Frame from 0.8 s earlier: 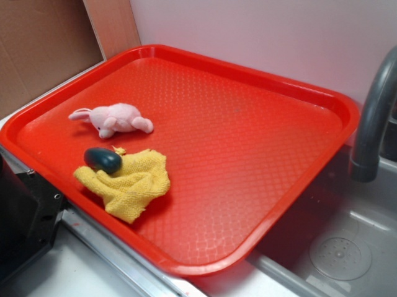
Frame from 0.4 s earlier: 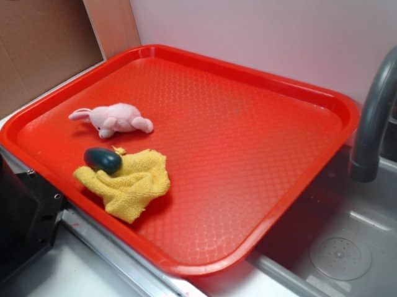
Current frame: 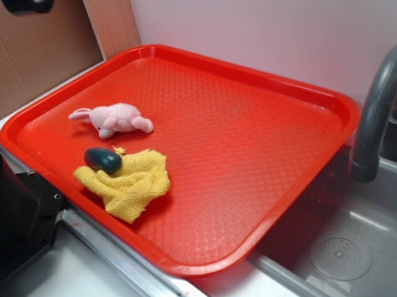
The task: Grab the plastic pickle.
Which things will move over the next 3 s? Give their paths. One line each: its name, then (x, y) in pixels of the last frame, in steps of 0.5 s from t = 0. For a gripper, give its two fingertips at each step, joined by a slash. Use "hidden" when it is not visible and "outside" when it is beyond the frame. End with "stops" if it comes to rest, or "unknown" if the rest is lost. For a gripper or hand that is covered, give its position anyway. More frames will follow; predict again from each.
dark green plastic pickle: (103, 160) (103, 160) (103, 160) (103, 160) (107, 158) (111, 156) (114, 155)
robot's right gripper: outside/(39, 12) (24, 72)/(82, 49) (47, 120)/(102, 95) (76, 153)/(124, 127) (94, 168)/(140, 146) (103, 168)/(138, 152) (101, 158)/(133, 146)

